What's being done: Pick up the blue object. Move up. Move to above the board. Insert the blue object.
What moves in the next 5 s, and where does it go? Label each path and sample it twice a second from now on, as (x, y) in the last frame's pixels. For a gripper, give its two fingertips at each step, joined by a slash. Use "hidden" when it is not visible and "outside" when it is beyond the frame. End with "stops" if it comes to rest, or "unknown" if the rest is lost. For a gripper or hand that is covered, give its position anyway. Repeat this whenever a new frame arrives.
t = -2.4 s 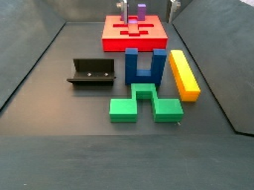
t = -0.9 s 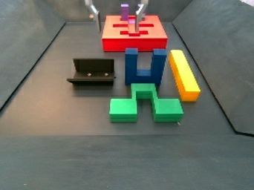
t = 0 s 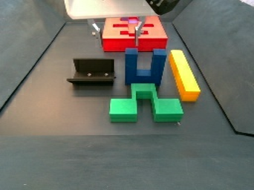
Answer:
blue U-shaped block: (145, 67) (145, 67) (145, 67) (139, 66) (138, 64) (140, 64) (142, 43) (145, 22) (147, 1) hidden hidden
robot gripper: (101, 47)/(137, 46) (105, 52)/(139, 50) (108, 57)/(142, 55) (117, 56)/(133, 55) (116, 54)/(131, 53) (119, 54)/(134, 53) outside outside outside outside outside

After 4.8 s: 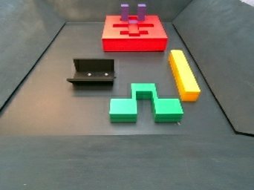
blue U-shaped block: hidden hidden hidden hidden (124, 2) (125, 7) (127, 12) (130, 15) (132, 17) (134, 17) (136, 17)
robot gripper: outside outside outside outside outside outside outside (114, 4)/(126, 4) (115, 5)/(127, 5) (118, 6)/(129, 6) (119, 5)/(131, 5)

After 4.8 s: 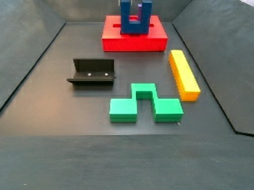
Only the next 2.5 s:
blue U-shaped block: (136, 17) (136, 17) (136, 17) (136, 19) (136, 21) (135, 26)
robot gripper: (119, 6)/(131, 6) (119, 5)/(131, 5) (119, 6)/(131, 6) (119, 8)/(131, 8) (120, 10)/(132, 10) (120, 15)/(131, 15)

